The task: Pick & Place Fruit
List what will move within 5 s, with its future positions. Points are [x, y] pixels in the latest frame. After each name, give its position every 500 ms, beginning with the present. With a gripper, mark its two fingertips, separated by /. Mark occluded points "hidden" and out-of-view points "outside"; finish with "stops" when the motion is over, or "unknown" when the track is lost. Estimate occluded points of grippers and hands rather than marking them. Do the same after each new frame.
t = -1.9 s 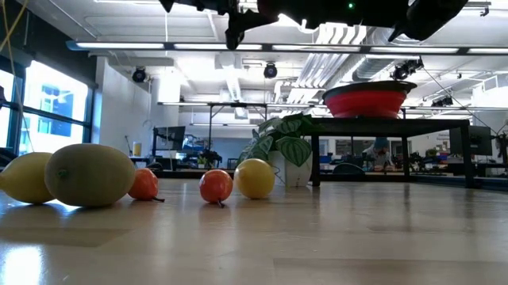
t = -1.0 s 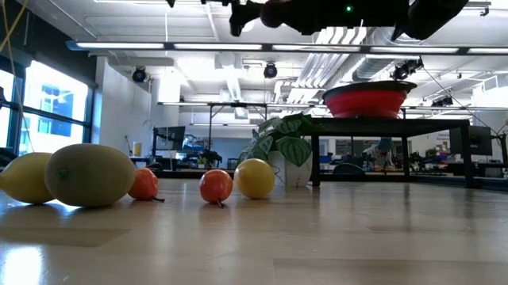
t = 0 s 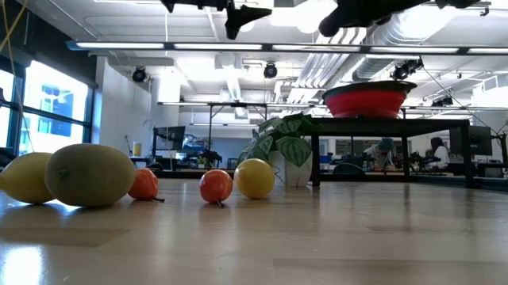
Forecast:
dark brown kiwi: [330, 26] [345, 55] [356, 78] hidden hidden hidden hidden hidden hidden hidden hidden
robot's left gripper: [270, 12]/outside [267, 20]/outside [267, 20]/outside [266, 22]/outside [266, 23]/outside [265, 27]/outside [267, 10]/outside [254, 20]/[252, 9] [233, 37]/[229, 27] [222, 24]/[221, 18] [196, 24]/[194, 19]
robot's right gripper: [319, 23]/[329, 23] [334, 54]/[346, 56] [348, 81]/[361, 84] [347, 83]/[367, 87] [334, 44]/[345, 53] [329, 36]/[331, 40] [329, 36]/[330, 40] [325, 44]/[327, 48] [320, 36]/[319, 40] [313, 16]/[311, 21] [297, 17]/[296, 18]

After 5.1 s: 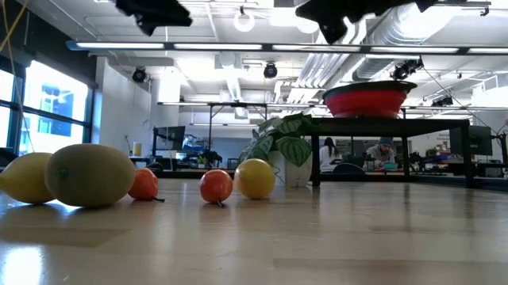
yellow lemon: [255, 178] [255, 178] [255, 178] [255, 178] [255, 178] [255, 178] [255, 178] [256, 179] [262, 179] [268, 124] [292, 30]
robot's left gripper: [191, 23]/[189, 17] [160, 10]/[157, 2] outside outside outside [142, 4]/outside [141, 7]/outside stops
robot's right gripper: [295, 15]/[294, 15] [261, 38]/[261, 38] [243, 65]/[243, 65] [240, 44]/[239, 44] [240, 91]/[227, 99] [267, 155]/[240, 154] [268, 171]/[239, 167] [263, 190]/[238, 181] [260, 188]/[242, 182] [262, 131]/[246, 131] [284, 32]/[276, 37]

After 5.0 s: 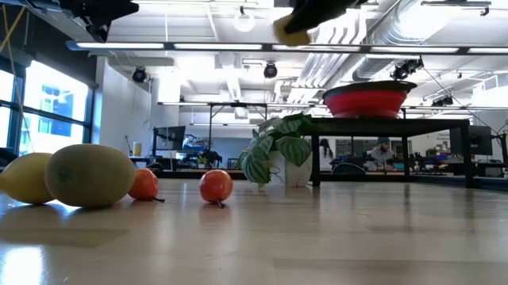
yellow lemon: [292, 30] [327, 29] [338, 48] hidden hidden hidden hidden hidden hidden hidden hidden
robot's left gripper: [141, 9]/outside [141, 9]/[137, 0] [141, 9]/outside [141, 9]/outside [141, 9]/[137, 0] [141, 9]/[137, 0] [141, 9]/[137, 0] [139, 20]/[135, 11] [134, 35]/[130, 28] [128, 48]/[124, 41] [128, 49]/[124, 43]
robot's right gripper: [284, 32]/[276, 37] [317, 31]/[319, 31] [331, 64]/[337, 63] [340, 102]/[348, 100] [343, 108]/[352, 103] [339, 73]/[348, 72] outside outside/[304, 9] [282, 22]/[284, 39] [220, 4]/[232, 35] [207, 80]/[216, 93]

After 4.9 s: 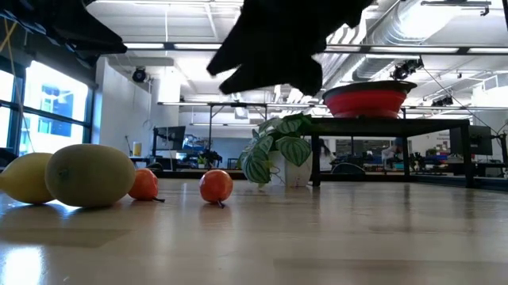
small red fruit with stem: [216, 186] [216, 186] [216, 186] [220, 187] [219, 187] [220, 187] [220, 187] [216, 164] [232, 80] [270, 29] [309, 34]
robot's right gripper: [211, 70]/[222, 87] [200, 105]/[211, 115] [199, 152]/[219, 160] [202, 191]/[223, 192] [205, 194]/[225, 195] [205, 194]/[225, 195] [209, 195]/[223, 195] [204, 186]/[215, 188] [209, 72]/[217, 84] [264, 19]/[270, 28] [302, 36]/[309, 40]

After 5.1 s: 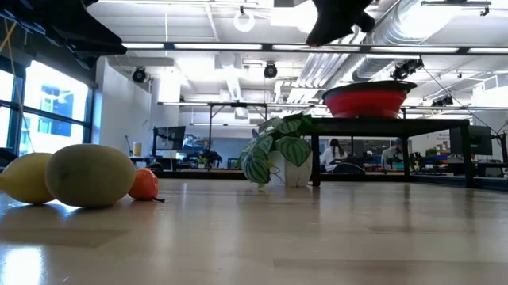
small red fruit with stem: [315, 40] [340, 68] [348, 74] hidden hidden hidden hidden hidden hidden hidden hidden
robot's left gripper: [127, 51]/[124, 44] [127, 51]/[124, 44] [127, 50]/[124, 44] [127, 50]/[124, 44] [127, 51]/[124, 44] [127, 51]/[124, 44] [127, 51]/[124, 44] [125, 57]/[121, 48] [126, 87]/[122, 80] [94, 96]/[82, 86] [93, 130]/[82, 121]
robot's right gripper: [307, 44]/[315, 46] [334, 73]/[342, 72] [341, 81]/[350, 81] [341, 81]/[352, 81] [332, 78]/[346, 79] [299, 45]/[302, 51] [273, 35]/[274, 41] [226, 19]/[227, 26] [203, 50]/[205, 56] [196, 47]/[198, 53] [196, 48]/[198, 53]

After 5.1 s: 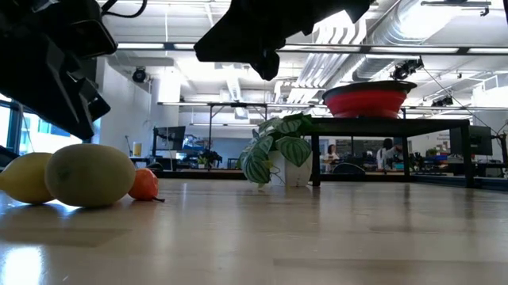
brown kiwi: [90, 175] [90, 175] [90, 175] [90, 175] [123, 175] [144, 177] [163, 179] [178, 177] [192, 176] [201, 176] [202, 177]
yellow lemon: [35, 178] [35, 178] [35, 178] [35, 178] [35, 178] [13, 175] [0, 173] hidden hidden hidden [40, 174]
robot's left gripper: [89, 130]/[77, 121] [64, 127]/[50, 114] [73, 128]/[61, 115] [85, 131]/[76, 118] [87, 150]/[75, 142] [78, 171]/[63, 163] [102, 150]/[86, 138] [123, 145]/[109, 135] [126, 139]/[112, 129] [147, 51]/[137, 40] [147, 20]/[139, 9]
robot's right gripper: [196, 48]/[198, 53] [197, 50]/[199, 55] [199, 52]/[200, 57] [199, 52]/[200, 57] [199, 53]/[201, 58] [208, 57]/[209, 63] [230, 70]/[231, 76] [236, 83]/[238, 89] [220, 62]/[229, 88] [190, 98]/[201, 126] [180, 160]/[193, 176]

